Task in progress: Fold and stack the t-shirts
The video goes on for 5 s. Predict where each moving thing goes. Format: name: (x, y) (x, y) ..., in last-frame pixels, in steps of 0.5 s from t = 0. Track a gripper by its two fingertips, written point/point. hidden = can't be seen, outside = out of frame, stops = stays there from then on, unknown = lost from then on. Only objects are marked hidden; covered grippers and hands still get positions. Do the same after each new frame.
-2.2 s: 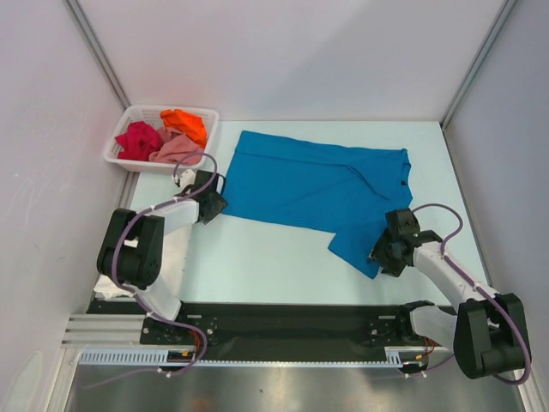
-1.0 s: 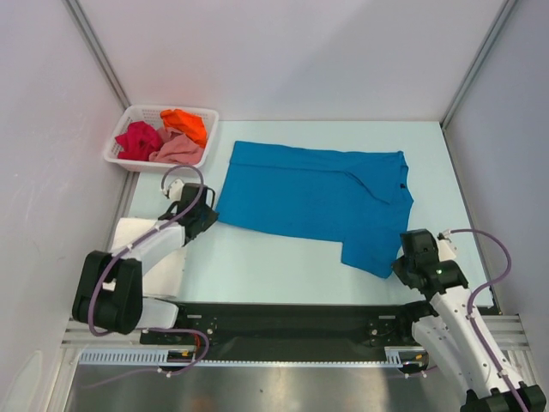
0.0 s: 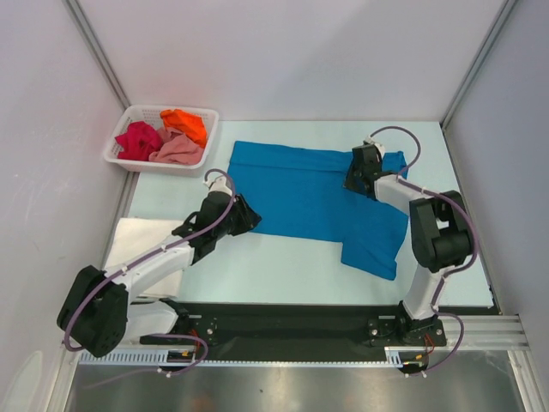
robot's left gripper: (251, 220)/(260, 217) (253, 219)/(261, 216) (255, 220)/(263, 218) (256, 221)/(264, 218) (256, 222)/(264, 220) (258, 220)/(266, 218) (259, 221)/(267, 218) (260, 222)/(267, 219) (278, 210)/(288, 208) (338, 187)/(345, 186) (344, 184)/(351, 182)
robot's right gripper: (348, 183)/(355, 186) (353, 181)/(358, 183) (356, 179)/(364, 182) (358, 179)/(366, 182) (362, 182)/(362, 182) (357, 180)/(357, 180) (353, 187)/(353, 187) (347, 188)/(352, 190) (392, 167)/(404, 176) (392, 188)/(400, 197) (392, 189)/(399, 197)

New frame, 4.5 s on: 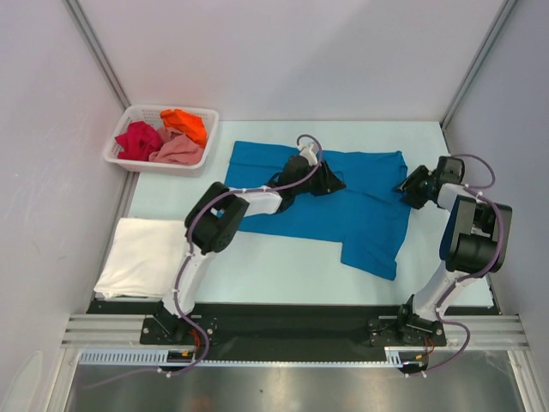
robot's left gripper: (339, 187)/(346, 186) (344, 184)/(351, 181) (346, 186)/(352, 183) (350, 189)/(352, 188) (350, 188)/(350, 188) (349, 189)/(349, 189) (337, 194)/(343, 192) (290, 139)/(294, 137) (275, 147)/(279, 144) (269, 150)/(273, 146) (268, 154)/(271, 151)
robot's right gripper: (393, 189)/(401, 198) (392, 189)/(399, 197) (390, 195)/(396, 203) (390, 195)/(394, 199) (393, 196)/(393, 196) (395, 198)/(395, 198) (392, 200)/(399, 208) (402, 153)/(415, 163) (400, 153)/(407, 158) (396, 156)/(401, 160) (403, 159)/(403, 159)

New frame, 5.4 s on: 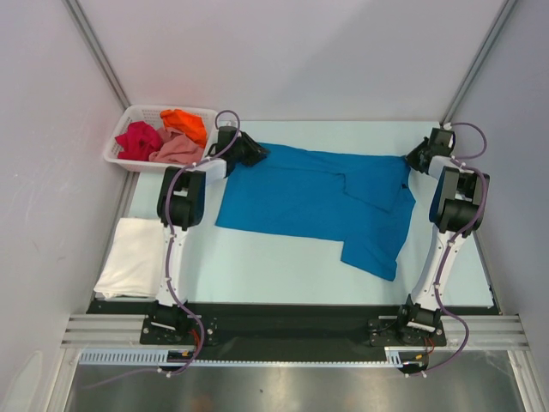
robot's left gripper: (265, 156)/(268, 152) (265, 156)/(268, 152) (250, 145)/(258, 140) (236, 159)/(242, 154) (239, 159)/(243, 155) (239, 161)/(243, 157) (237, 164)/(244, 157) (241, 167)/(251, 160) (224, 197)/(234, 189) (211, 232)/(220, 224) (219, 225)/(226, 217)
robot's right gripper: (408, 160)/(408, 160) (411, 160)/(411, 160) (412, 154)/(423, 165) (374, 146)/(388, 150) (348, 159)/(357, 160) (347, 163)/(356, 164) (350, 172)/(359, 173) (361, 166)/(381, 171) (385, 222)/(404, 236) (394, 231)/(412, 247) (394, 233)/(411, 250)

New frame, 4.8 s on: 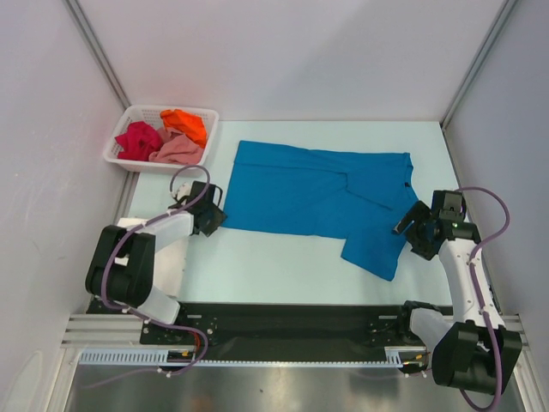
blue t-shirt: (328, 197) (328, 197) (328, 197) (328, 197) (328, 197) (330, 197) (330, 191) (327, 181) (326, 176) stops
robot's left gripper: (215, 227)/(223, 220) (221, 225)/(226, 219) (223, 223)/(223, 223) (221, 218)/(221, 218) (221, 217)/(221, 217) (220, 211)/(220, 211) (219, 195)/(219, 195) (224, 178)/(224, 178) (229, 174)/(229, 174) (229, 169)/(229, 169) (231, 168)/(231, 168)
robot's right gripper: (394, 232)/(412, 248) (394, 237)/(409, 252) (396, 248)/(405, 258) (397, 246)/(403, 253) (401, 248)/(401, 248) (407, 246)/(407, 246) (409, 220)/(409, 220) (409, 191)/(409, 191) (409, 172)/(409, 172) (406, 167)/(406, 167) (406, 167)/(406, 167)

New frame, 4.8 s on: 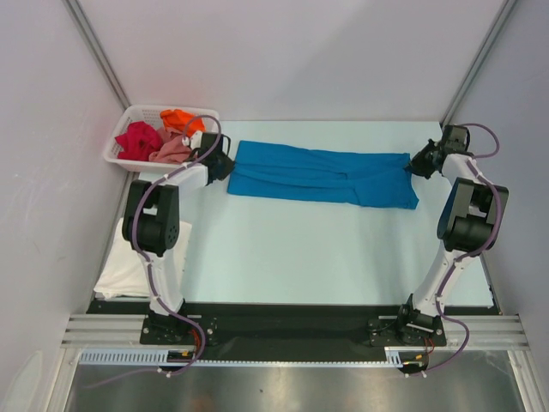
robot's left gripper: (231, 168)/(231, 168) (232, 163)/(232, 163) (233, 162)/(233, 162) (224, 167)/(234, 159) (263, 184)/(271, 181) (262, 180)/(269, 177) (261, 180)/(268, 177) (254, 181)/(261, 177) (255, 179)/(266, 174) (249, 181)/(259, 175) (249, 190)/(259, 183)
robot's right gripper: (406, 168)/(406, 168) (406, 167)/(406, 167) (405, 166)/(405, 166) (398, 157)/(407, 163) (338, 181)/(338, 181) (341, 180)/(341, 180) (341, 171)/(341, 171) (351, 174)/(358, 177) (404, 190)/(419, 205) (406, 195)/(413, 204) (425, 179)/(425, 179)

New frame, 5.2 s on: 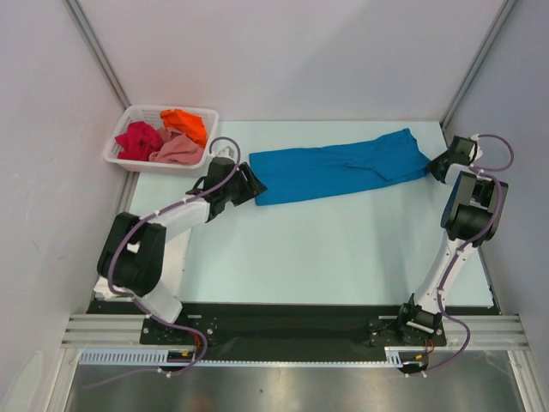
blue t-shirt: (343, 168) (343, 168) (343, 168) (342, 171) (338, 185) (334, 200) (331, 218) stops
robot's left gripper: (252, 194)/(265, 188) (239, 205)/(252, 201) (232, 209)/(245, 205) (227, 195)/(241, 192) (216, 192)/(231, 189) (221, 196)/(236, 194) (248, 236)/(265, 233) (248, 250)/(266, 249) (253, 253)/(264, 254) (267, 253)/(267, 253) (267, 257)/(267, 257)
robot's right gripper: (431, 167)/(433, 170) (427, 156)/(442, 169) (307, 192)/(320, 204) (264, 196)/(270, 209) (262, 203)/(263, 205) (277, 236)/(277, 236) (309, 300)/(309, 300) (330, 289)/(347, 294) (381, 195)/(394, 207) (404, 164)/(415, 176) (402, 161)/(405, 164)

